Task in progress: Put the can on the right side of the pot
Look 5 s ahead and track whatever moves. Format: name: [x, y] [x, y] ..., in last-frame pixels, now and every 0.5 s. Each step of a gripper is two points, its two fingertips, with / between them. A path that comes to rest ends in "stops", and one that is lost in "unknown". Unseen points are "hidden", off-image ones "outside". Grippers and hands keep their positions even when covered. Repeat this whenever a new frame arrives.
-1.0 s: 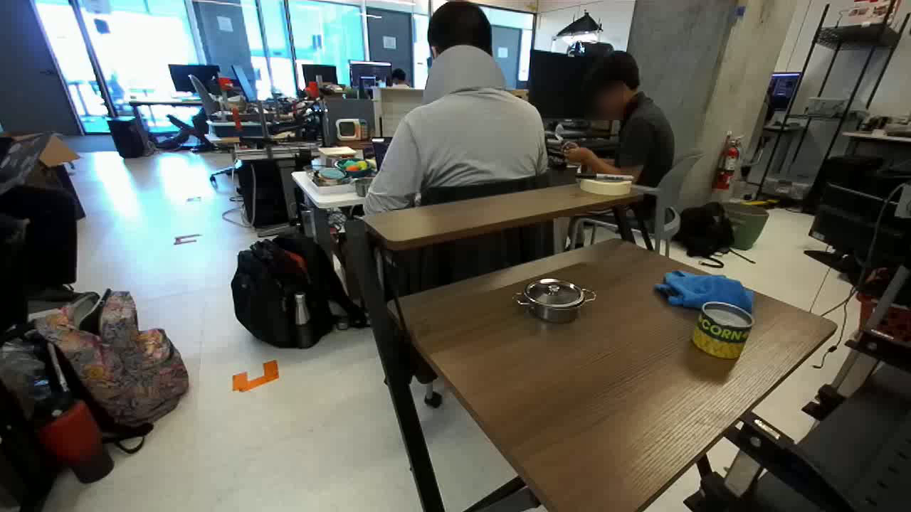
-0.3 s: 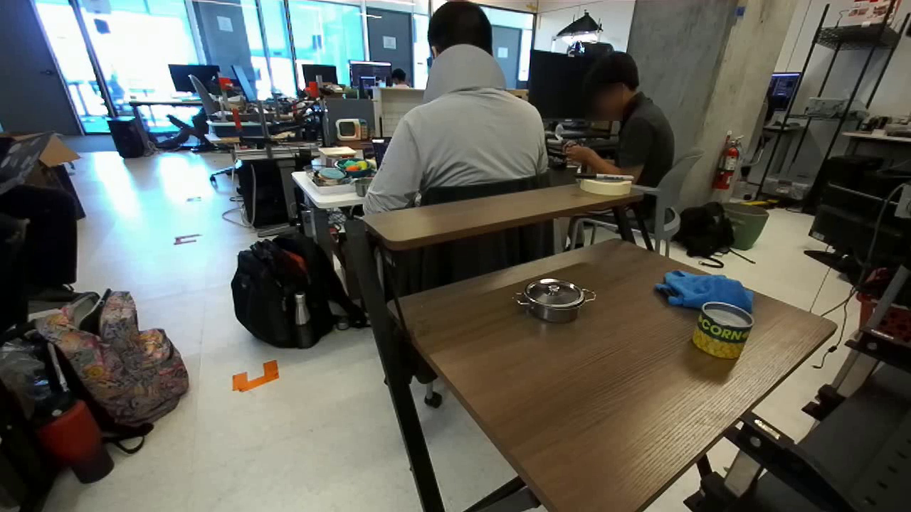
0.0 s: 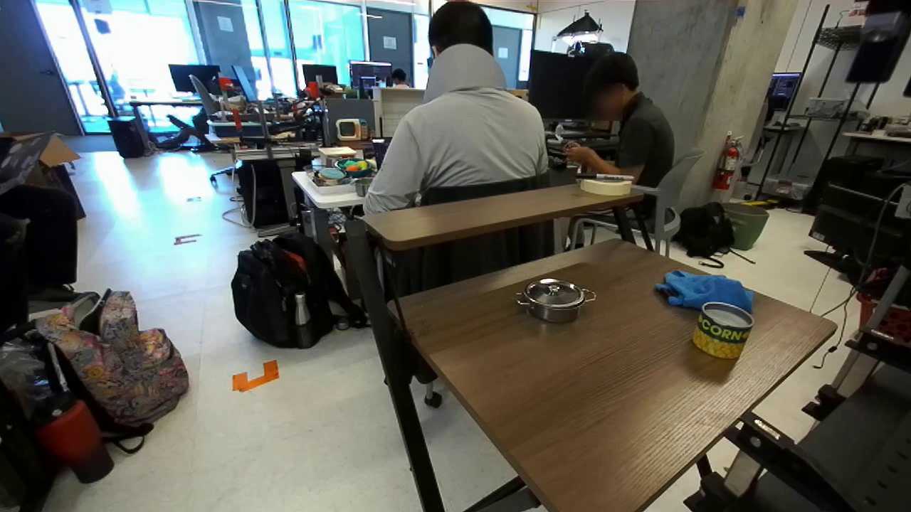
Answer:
yellow and green corn can: [722, 330] [722, 330] [722, 330] [722, 330] [722, 330] [723, 330] [710, 322] [702, 309] [697, 295] [629, 291] [561, 299]
gripper: outside/[872, 82] [819, 180]/[747, 162] [766, 225]/[699, 200] [772, 277]/[704, 252] [767, 321]/[698, 298] [771, 337]/[701, 317] [737, 329]/[689, 314] [737, 329]/[685, 317] [726, 294]/[676, 296] [652, 271]/[612, 286] [573, 284]/[541, 305]

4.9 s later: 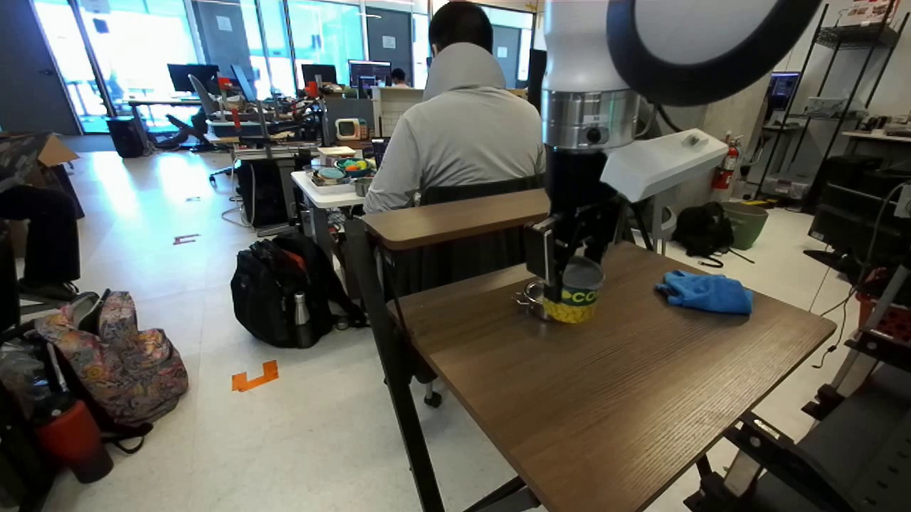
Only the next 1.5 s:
yellow and green corn can: [572, 290] [531, 323] [518, 337] [518, 337]
gripper: [590, 275]/[556, 296] [545, 309]/[517, 333] [534, 314]/[505, 344] [549, 302]/[519, 337]

